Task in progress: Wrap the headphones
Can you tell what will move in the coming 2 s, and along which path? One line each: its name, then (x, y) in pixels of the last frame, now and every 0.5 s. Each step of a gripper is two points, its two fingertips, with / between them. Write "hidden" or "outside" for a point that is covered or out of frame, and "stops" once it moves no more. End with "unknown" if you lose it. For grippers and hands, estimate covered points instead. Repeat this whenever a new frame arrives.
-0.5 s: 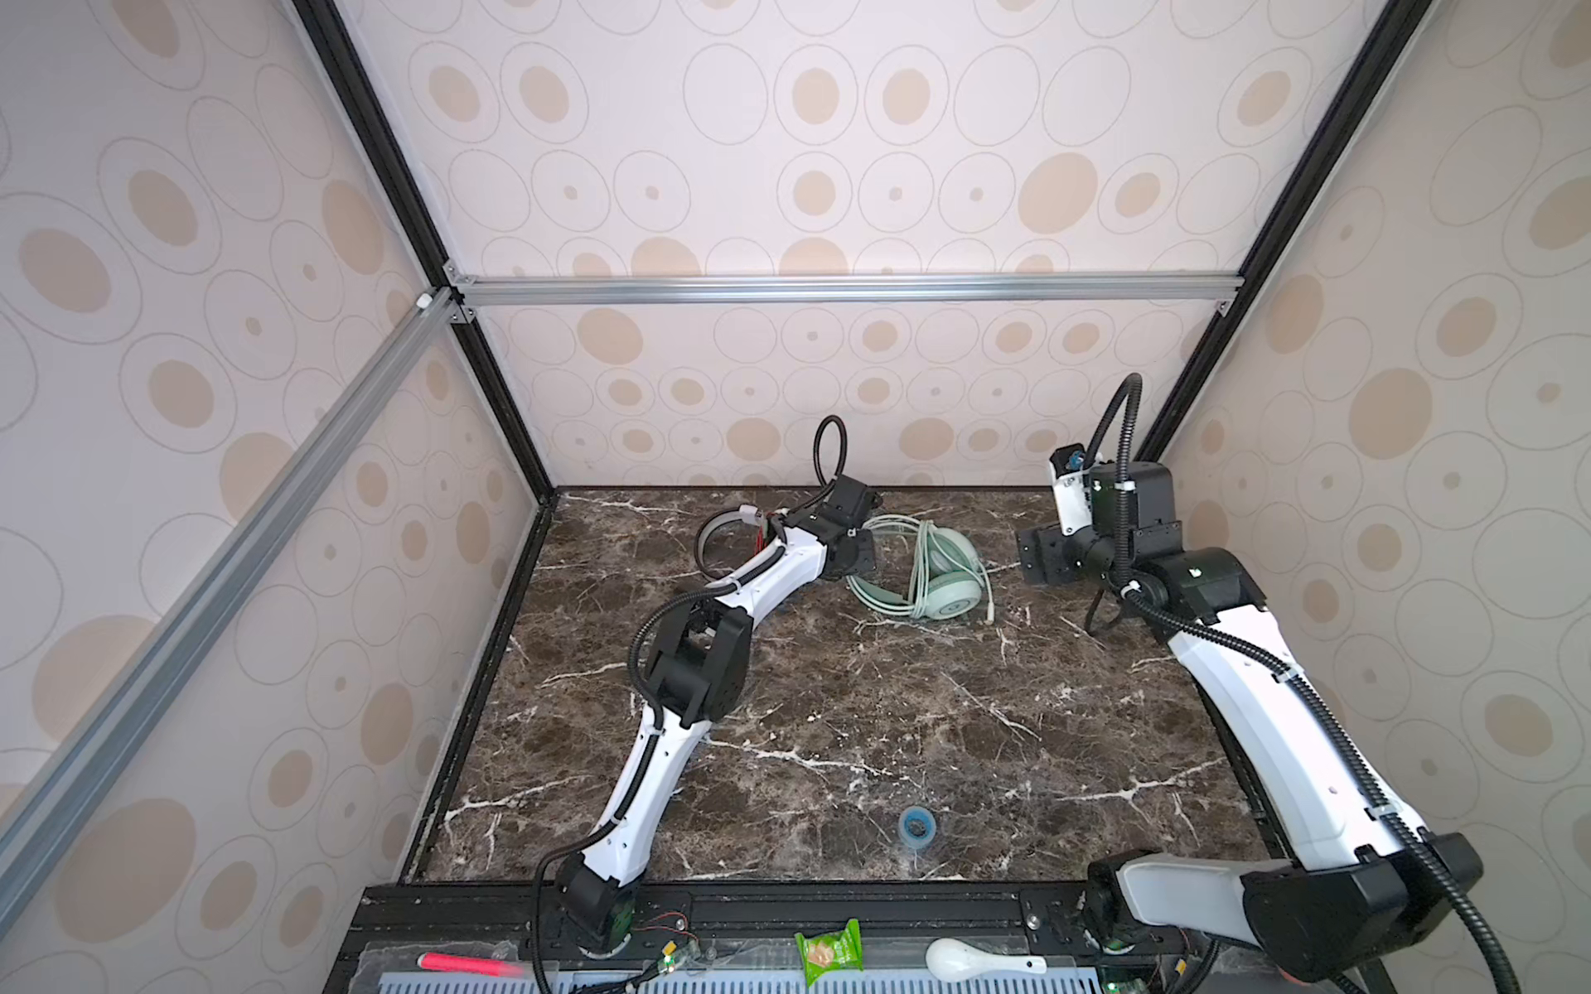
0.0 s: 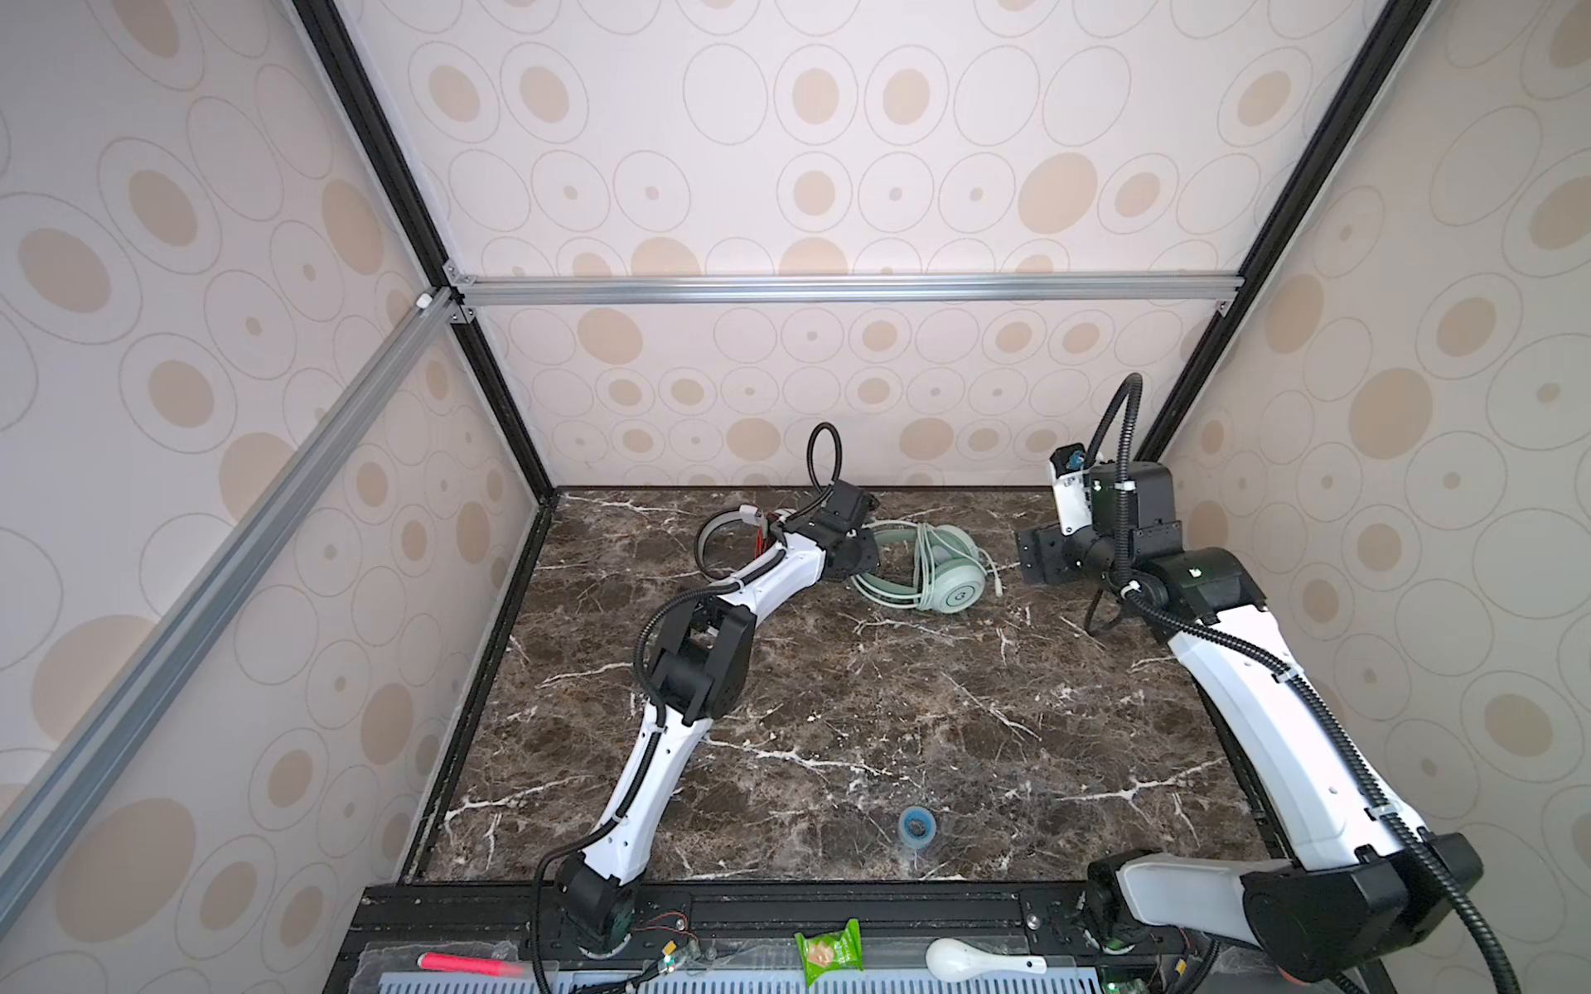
robot's left gripper: (859, 559)/(869, 556) (852, 562)/(880, 552) (861, 524)/(912, 508) (753, 551)/(813, 547) (581, 618)/(642, 595)
robot's right gripper: (1019, 538)/(1085, 522) (1021, 546)/(1086, 532) (1024, 573)/(1095, 569) (1035, 599)/(1106, 603) (1070, 617)/(1135, 639)

